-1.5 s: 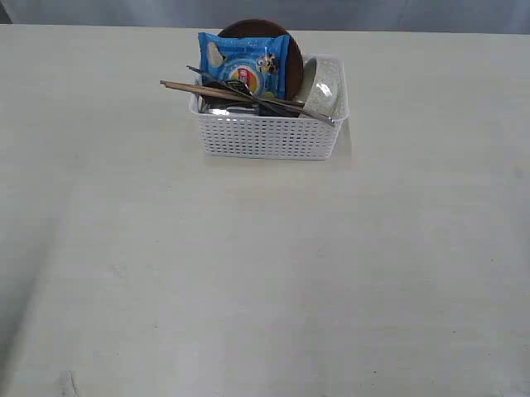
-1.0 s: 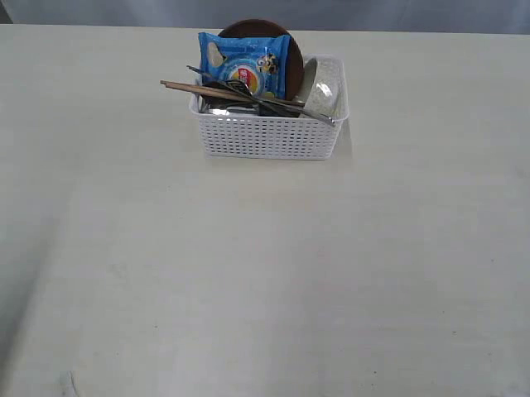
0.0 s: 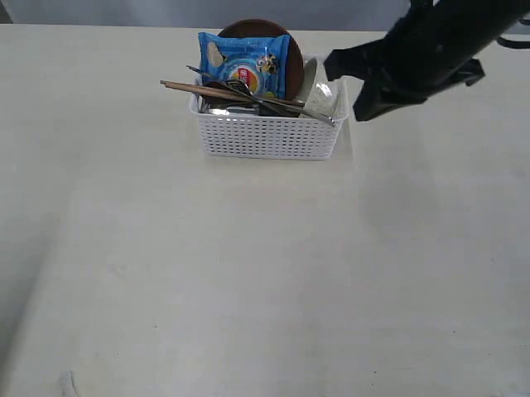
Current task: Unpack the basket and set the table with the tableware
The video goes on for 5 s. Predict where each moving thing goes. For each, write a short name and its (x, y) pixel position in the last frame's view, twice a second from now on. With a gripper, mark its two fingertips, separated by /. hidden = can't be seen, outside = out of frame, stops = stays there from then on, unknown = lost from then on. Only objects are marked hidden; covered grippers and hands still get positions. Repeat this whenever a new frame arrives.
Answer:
metal fork: (279, 103) (279, 103) (279, 103) (279, 103) (279, 103) (277, 77) (226, 54) (208, 107) (187, 162) (155, 168) (152, 187)
robot's right gripper: (361, 116)/(362, 116) (268, 22)/(269, 22) (253, 72)/(257, 69) (257, 99)/(274, 82) (262, 112)/(280, 95) (269, 101)/(270, 100) (197, 28)/(199, 28) (216, 84)/(217, 85) (154, 182)/(156, 183) (148, 162)/(149, 163) (152, 205)/(153, 205)

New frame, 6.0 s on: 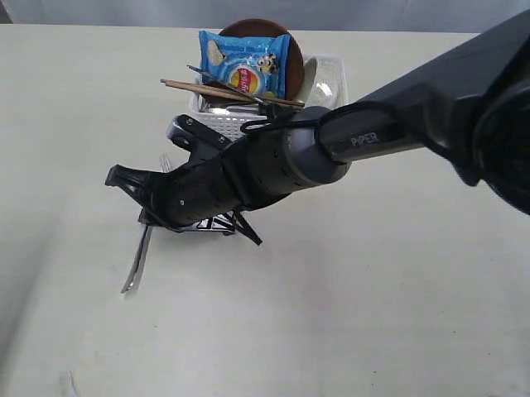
metal table knife: (242, 92) (242, 92) (242, 92) (242, 92) (242, 92) (241, 91) (240, 89) (246, 65) (239, 45) (168, 85) (107, 173)
robot's right gripper: (145, 220)/(147, 220) (123, 216)/(152, 226) (124, 141)/(155, 146) (253, 67)/(253, 67) (255, 61)/(256, 60) (200, 79)/(215, 62) (203, 80)/(212, 67) (197, 41)/(206, 30) outside (92, 5)/outside (44, 121)/(66, 118)

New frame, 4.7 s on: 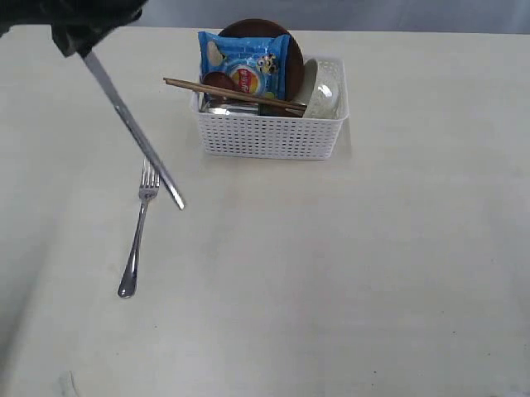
metal table knife: (124, 115) (96, 212) (94, 221) (108, 223) stops
robot's right gripper: (59, 49)/(80, 42) (71, 146)/(91, 144) (95, 154)/(114, 156) (111, 161)/(128, 162) (115, 166)/(131, 168) (116, 167)/(131, 169) (116, 167)/(131, 169) (113, 167)/(134, 169) (73, 113)/(97, 116) (162, 36)/(182, 24) (235, 56)/(258, 40)

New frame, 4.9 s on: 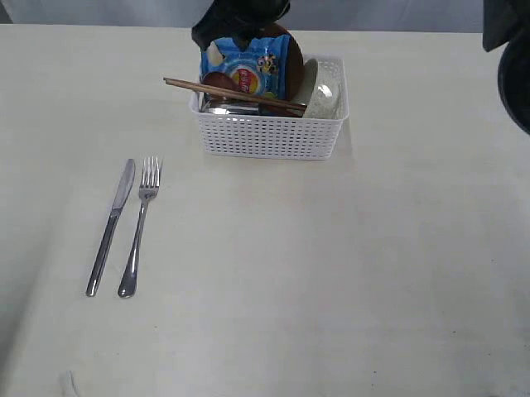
pair of wooden chopsticks: (234, 95) (234, 95) (234, 90) (233, 85) (233, 85) (233, 78) (233, 59) (240, 24) (333, 44) (446, 79) (438, 135)
robot's right gripper: (237, 48)/(254, 36) (220, 101)/(246, 80) (215, 95)/(241, 74) (227, 93)/(253, 73) (219, 88)/(245, 68) (211, 95)/(235, 74) (217, 77)/(220, 74) outside outside (422, 45)/(427, 45) (420, 150)/(425, 150)

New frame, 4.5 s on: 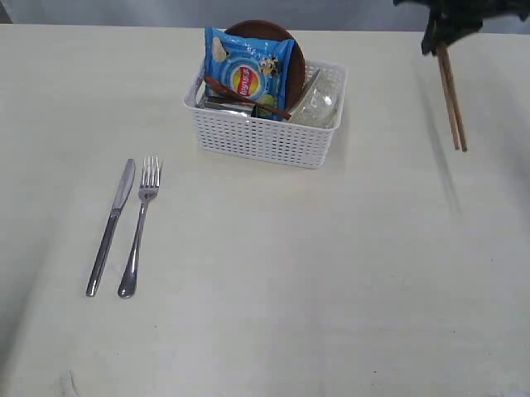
pair of wooden chopsticks: (446, 79) (438, 135) (431, 180) stops
dark wooden spoon: (244, 98) (244, 98) (244, 98) (244, 98) (244, 98) (267, 46) (373, 13) (466, 108) (463, 174) (460, 179) (460, 179)
robot's right gripper: (422, 45)/(427, 45) (420, 150)/(425, 150) (406, 152)/(430, 157) outside (198, 63)/(223, 53) (218, 63)/(221, 61) outside (460, 96)/(465, 96) (428, 140)/(457, 144) (399, 29)/(424, 39) (263, 10)/(293, 12)

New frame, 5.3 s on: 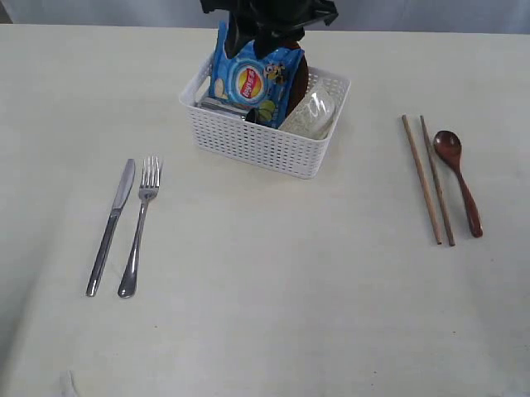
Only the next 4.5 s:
blue chip bag: (253, 76) (253, 76) (252, 76) (250, 76) (242, 62) (302, 15) (392, 68) (477, 118) stops
round brown plate: (263, 71) (263, 71) (262, 71) (262, 73) (261, 74) (259, 80) stops
robot's right gripper: (226, 53)/(255, 55) (269, 18)/(298, 14) (287, 52)/(314, 47) (272, 59)/(298, 55) (277, 58)/(277, 58) outside (519, 71)/(519, 71) (502, 56)/outside outside (261, 31)/(294, 23)

